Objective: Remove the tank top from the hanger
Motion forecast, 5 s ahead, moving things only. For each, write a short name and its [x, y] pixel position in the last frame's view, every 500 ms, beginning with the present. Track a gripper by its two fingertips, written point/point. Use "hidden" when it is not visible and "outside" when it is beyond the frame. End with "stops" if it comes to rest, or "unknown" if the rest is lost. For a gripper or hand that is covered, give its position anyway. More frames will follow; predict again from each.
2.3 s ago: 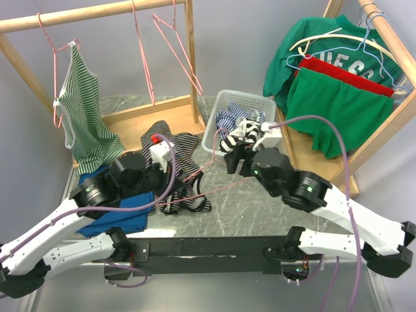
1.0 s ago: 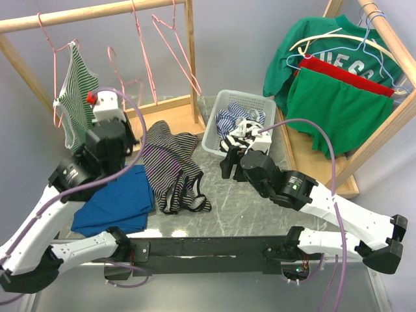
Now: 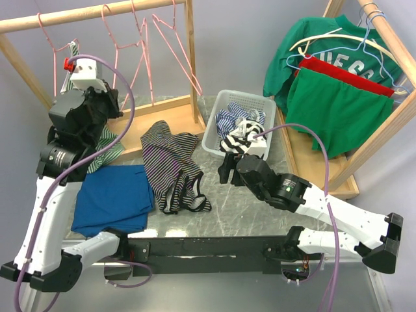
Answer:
pink wire hanger: [126, 64] [125, 48] [126, 57] [123, 57] stops
black and white striped tank top: [174, 168] [174, 168] [174, 168] [174, 168] [174, 168] [174, 168] [180, 171] [187, 174] [182, 166] stops
robot's left gripper: [116, 90]/[116, 90] [115, 68]/[115, 68] [120, 81]/[121, 81] [104, 84]/[131, 82] [98, 126]/[125, 121] [110, 158]/[134, 152] [118, 159]/[141, 154] stops
robot's right gripper: [219, 169]/[239, 169] [219, 169]/[239, 168] [218, 170]/[237, 169] [214, 174]/[234, 173] [198, 184]/[218, 180] [174, 195]/[193, 191] [196, 205]/[196, 205] [209, 186]/[209, 186] [178, 162]/[185, 161] [176, 174]/[195, 168] [174, 179]/[192, 171]

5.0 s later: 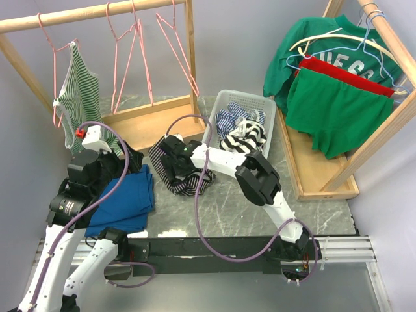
black and white striped tank top: [181, 167] [185, 172] [209, 151] [238, 123] [244, 123] [245, 124] stops
robot's left gripper: [119, 158]/[142, 154] [119, 158]/[142, 154] [119, 158]/[142, 154] [120, 157]/[142, 153] [120, 157]/[143, 153] [121, 156]/[144, 152] [116, 151]/[140, 146] [94, 136]/[121, 129] [64, 101]/[98, 93] [27, 95]/[57, 81] [47, 97]/[69, 87]
robot's right gripper: [174, 179]/[192, 171] [184, 177]/[186, 176] [209, 151]/[212, 151] [236, 108]/[239, 108] [242, 115]/[244, 116] [245, 122]/[248, 122] [240, 113]/[261, 117] [215, 148]/[236, 147] [203, 180]/[223, 175] [205, 185]/[225, 180] [206, 189]/[226, 184]

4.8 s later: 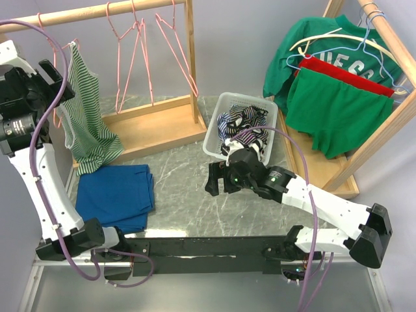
pink wire hanger: [124, 57] [122, 57] [124, 57] [122, 57] [123, 57] [123, 57] [128, 57] [124, 55] [118, 48] stops
green and white striped tank top: [86, 114] [88, 116] [86, 117] [92, 113] [98, 108] [103, 106] [110, 110] [119, 132] [125, 138] [127, 141] [129, 142]
pink wire hanger: [60, 70] [60, 70] [46, 71] [59, 65] [73, 54] [81, 54] [91, 68] [103, 100] [110, 112] [109, 119] [109, 123]
robot's left gripper: [42, 95]/[68, 83] [56, 101]/[68, 95] [62, 96]/[63, 96] [74, 90]/[74, 90] [72, 78]/[72, 78] [82, 82]/[82, 82] [91, 99]/[91, 99] [102, 127]/[102, 126] [108, 137]/[108, 137] [109, 144]/[110, 144] [112, 150]/[113, 150]
robot's right gripper: [206, 188]/[226, 183] [206, 190]/[226, 184] [207, 191]/[227, 184] [209, 191]/[229, 185] [209, 191]/[229, 185] [208, 192]/[228, 186] [208, 193]/[229, 187] [210, 186]/[231, 181] [212, 182]/[234, 179] stops

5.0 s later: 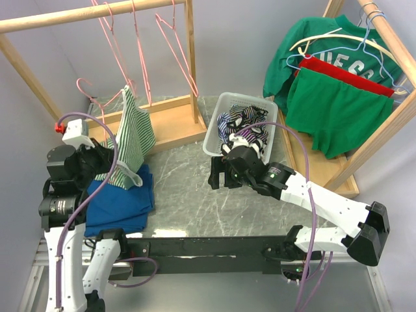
pink wire hanger: [116, 47] [111, 43] [112, 43] [119, 46] [129, 56] [122, 56] [128, 57] [120, 57] [121, 57] [124, 57] [124, 57]
green and white striped tank top: [129, 142] [132, 142] [127, 146] [130, 153] [136, 160] [144, 163] [150, 167] [151, 169] [152, 170] [156, 171] [164, 173]
pink wire hanger: [109, 123] [121, 127] [134, 133] [152, 146] [179, 162] [190, 162] [190, 167] [189, 169] [188, 171] [189, 172] [191, 174]
robot's left gripper: [113, 150]/[113, 150] [127, 151]/[127, 151] [143, 159]/[143, 159] [155, 171]/[155, 171] [175, 183]/[175, 183] [180, 183]/[180, 183] [179, 189]/[179, 189] [177, 192]/[177, 192] [177, 195]/[178, 195] [174, 197]/[174, 197] [172, 200]/[172, 201]
robot's right gripper: [210, 181]/[231, 178] [210, 181]/[231, 178] [211, 179]/[232, 177] [211, 178]/[233, 175] [212, 177]/[234, 175] [228, 166]/[246, 171] [212, 153]/[226, 157] [210, 152]/[220, 155] [213, 156]/[213, 156] [219, 155]/[219, 155] [232, 158]/[232, 158]

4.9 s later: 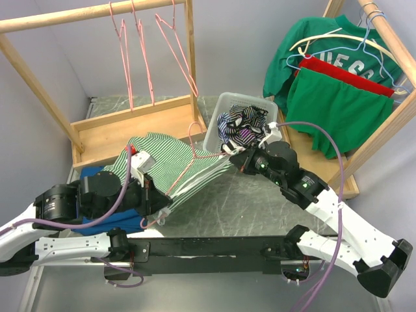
pink wire hanger: [191, 174] [190, 174] [191, 175] [193, 177] [198, 178] [200, 179] [201, 180] [203, 182] [194, 184] [190, 182] [177, 177]
robot's left gripper: [172, 200]/[172, 200] [169, 199]/[170, 199] [172, 195]/[172, 195] [175, 198]/[175, 199] [182, 199]/[183, 199] [183, 199]/[183, 199] [184, 201]/[184, 201] [185, 201]/[186, 201] [188, 197]/[192, 200] [187, 193]/[188, 193] [174, 188]/[174, 188]
robot's right gripper: [232, 158]/[232, 158] [237, 155]/[237, 155] [245, 154]/[245, 154] [243, 158]/[251, 161] [209, 160]/[218, 158] [209, 158]/[217, 156] [202, 159]/[210, 157] [204, 160]/[206, 160] [197, 162]/[198, 162] [196, 163]/[209, 158] [220, 162]/[235, 163]

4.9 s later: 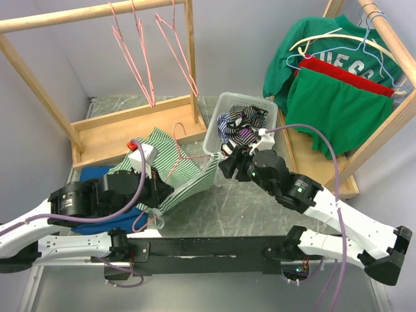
pink wire hanger: [177, 177] [180, 177] [179, 176] [177, 176] [185, 177] [196, 182] [203, 183] [208, 179] [214, 170] [213, 167] [216, 166]
robot's left gripper: [174, 188]/[174, 188] [177, 190]/[177, 190] [177, 191]/[177, 191] [174, 190]/[174, 190] [179, 189]/[179, 189] [194, 194]/[194, 194] [199, 196]/[199, 196] [182, 182]/[204, 191] [162, 167]/[184, 169] [175, 175]/[191, 177] [182, 177]/[182, 177]
robot's right gripper: [220, 163]/[236, 164] [212, 160]/[225, 162] [221, 158]/[221, 158] [230, 158]/[230, 158] [208, 187]/[211, 187] [210, 166]/[221, 163] [206, 160]/[211, 159] [217, 155]/[217, 155] [227, 147]/[227, 147] [229, 146]/[229, 146] [231, 145]/[231, 145]

